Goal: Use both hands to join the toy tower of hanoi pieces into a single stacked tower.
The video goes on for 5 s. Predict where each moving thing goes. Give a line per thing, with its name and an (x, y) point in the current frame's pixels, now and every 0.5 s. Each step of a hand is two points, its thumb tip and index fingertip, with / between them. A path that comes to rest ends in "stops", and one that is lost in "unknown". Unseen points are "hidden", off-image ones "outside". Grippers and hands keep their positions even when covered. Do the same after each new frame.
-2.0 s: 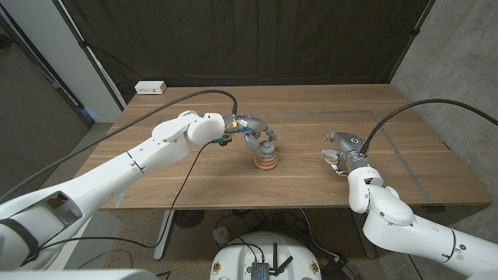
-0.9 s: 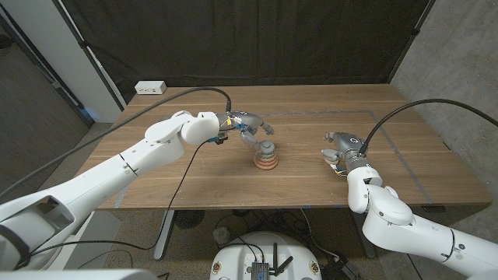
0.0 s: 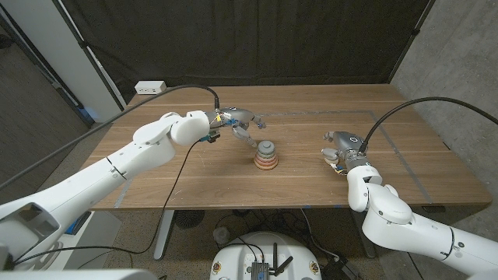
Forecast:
left robot hand: (256, 146)/(264, 127) (251, 144)/(258, 125) (246, 143)/(252, 125) (239, 143)/(243, 125) (230, 143)/(233, 126) (223, 145)/(224, 127) (216, 146)/(216, 128) (213, 147)/(212, 129) (210, 148)/(210, 131) stops

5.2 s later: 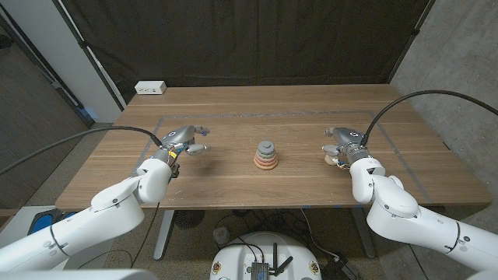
right robot hand: (322, 149)/(324, 135) (324, 151)/(328, 136) (325, 153)/(331, 138) (325, 156)/(332, 141) (325, 158)/(332, 144) (326, 159)/(333, 147) (328, 161)/(334, 149) (328, 161)/(334, 150) stops

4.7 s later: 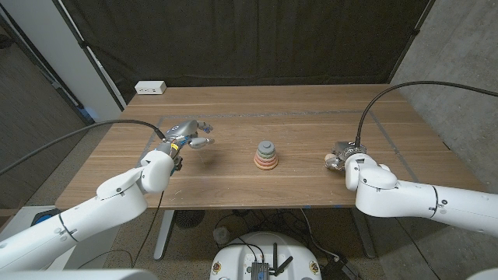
small cream ring piece: (331, 159) (331, 159) (330, 159) (330, 159) (330, 157) (329, 153) (328, 148) (323, 145) (316, 142) (306, 139) (294, 136)
right robot hand: (326, 163)/(332, 152) (326, 163)/(332, 152) (326, 163)/(331, 152) (326, 162)/(330, 152) (326, 160)/(330, 150) (325, 155)/(330, 145) (324, 151)/(329, 140) (319, 148)/(323, 137) (313, 145)/(315, 134) (305, 143)/(304, 131) (295, 141)/(293, 128)

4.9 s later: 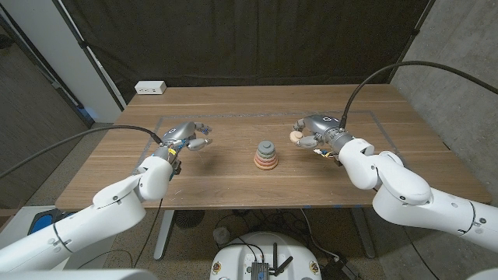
small cream ring piece: (296, 137) (286, 134) (276, 133) (268, 132) (265, 135) (264, 138) (265, 140) stops
right robot hand: (296, 142)/(295, 128) (287, 140)/(284, 126) (278, 139)/(274, 125) (271, 138)/(265, 124) (267, 140)/(262, 126) (266, 142)/(260, 130) (266, 144)/(261, 133) stops

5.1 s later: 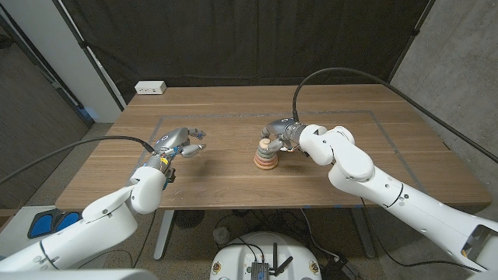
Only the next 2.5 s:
left robot hand: (205, 145)/(204, 135) (205, 145)/(204, 135) (206, 144)/(204, 132) (207, 141)/(205, 129) (208, 136)/(205, 125) (208, 134)/(205, 124)
right robot hand: (267, 149)/(261, 136) (268, 149)/(261, 135) (277, 146)/(273, 132) (288, 144)/(286, 128) (298, 140)/(300, 125) (310, 139)/(311, 124)

